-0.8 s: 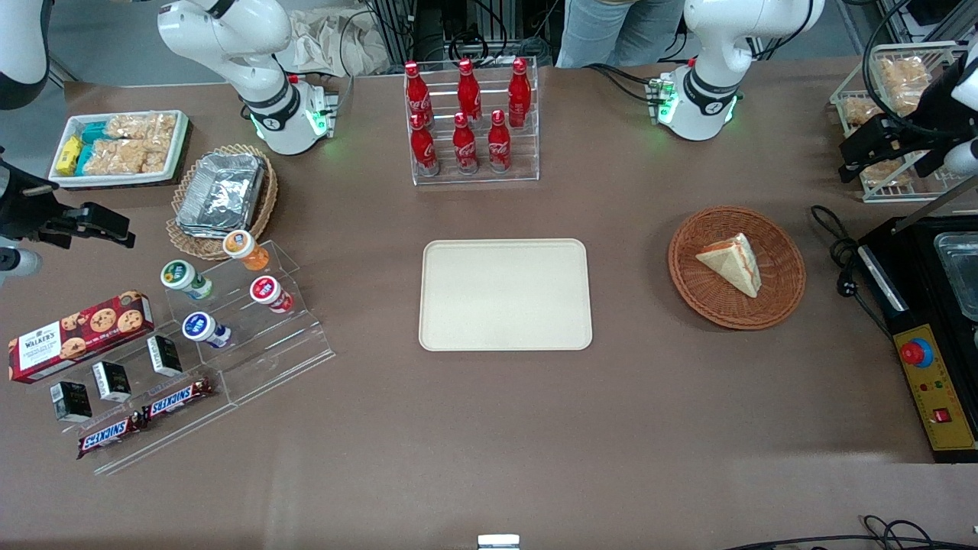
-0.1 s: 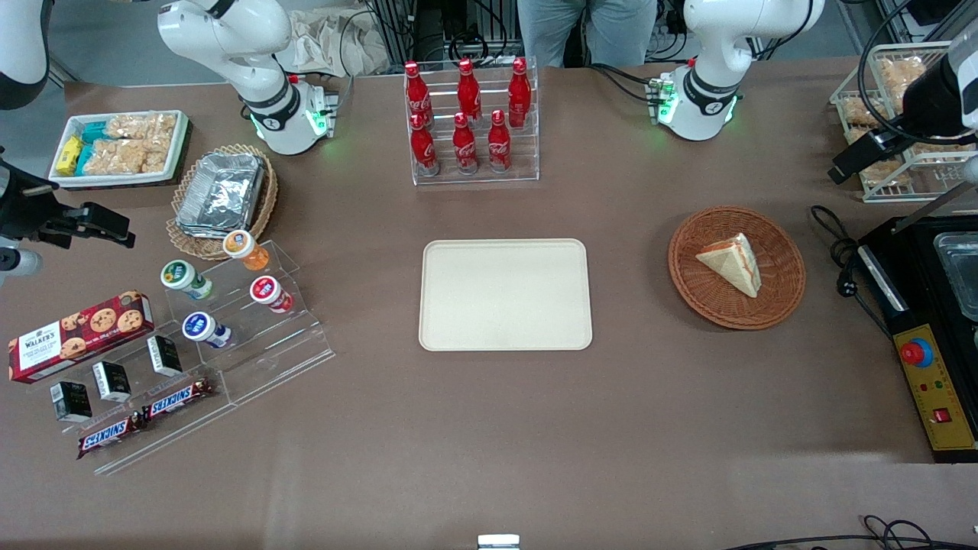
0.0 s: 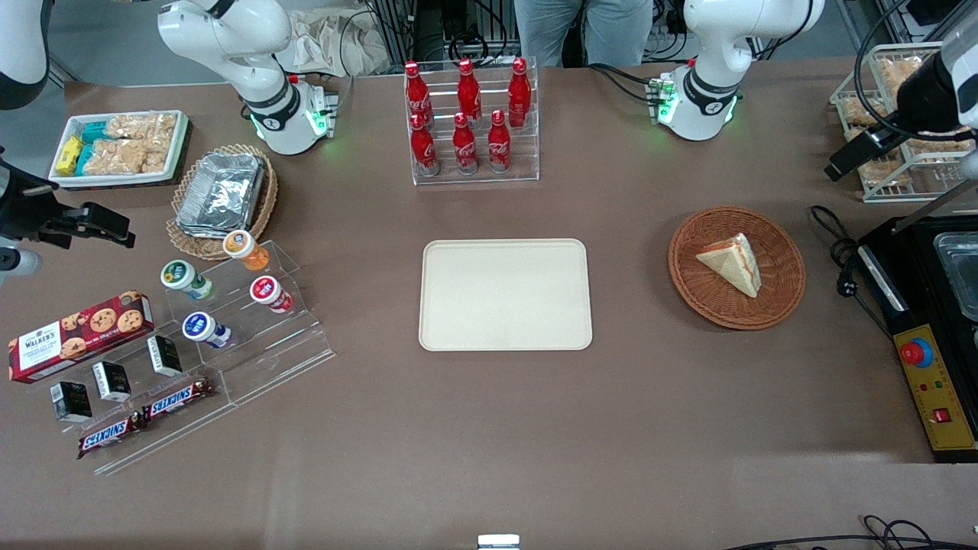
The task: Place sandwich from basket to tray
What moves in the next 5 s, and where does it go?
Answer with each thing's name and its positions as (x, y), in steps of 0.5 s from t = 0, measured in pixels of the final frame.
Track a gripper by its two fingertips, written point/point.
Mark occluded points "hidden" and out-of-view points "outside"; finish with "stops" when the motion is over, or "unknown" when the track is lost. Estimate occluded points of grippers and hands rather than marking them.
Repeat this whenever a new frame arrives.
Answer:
triangular sandwich: (732, 263) (732, 263) (732, 263) (732, 263) (732, 263) (735, 265) (721, 262) (672, 249) (623, 236) (581, 260) (568, 278)
gripper: (831, 175)/(880, 145) (799, 174)/(835, 141) (742, 253)/(769, 219) (735, 254)/(758, 223) (731, 258)/(752, 227) (723, 265)/(741, 240) (746, 251)/(756, 240) (769, 171)/(782, 166) (637, 179)/(651, 180) (567, 243)/(578, 244) (565, 266)/(575, 265)

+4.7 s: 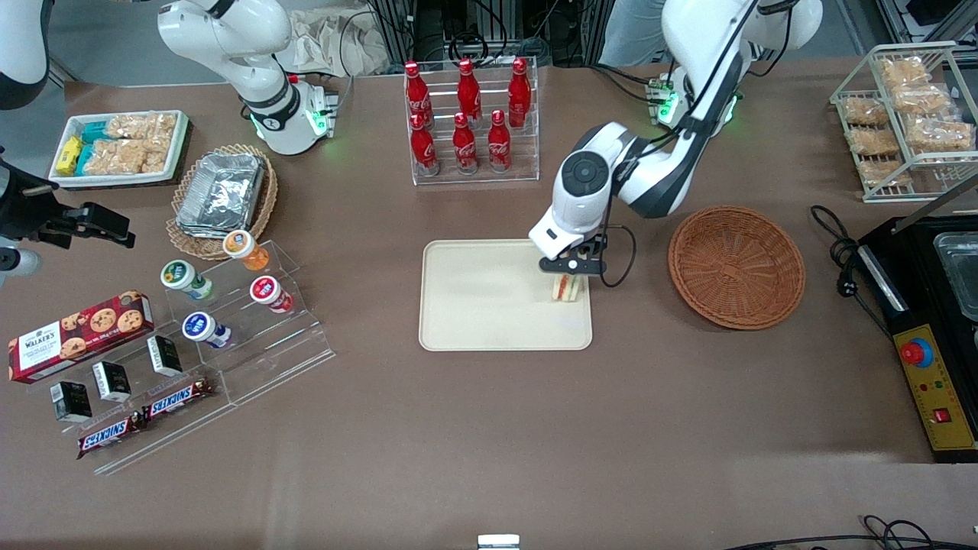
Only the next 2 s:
gripper: (564, 254)/(575, 255) (559, 266)/(578, 265) (545, 274)/(587, 268) (608, 277)/(662, 267) (771, 255)/(830, 247)

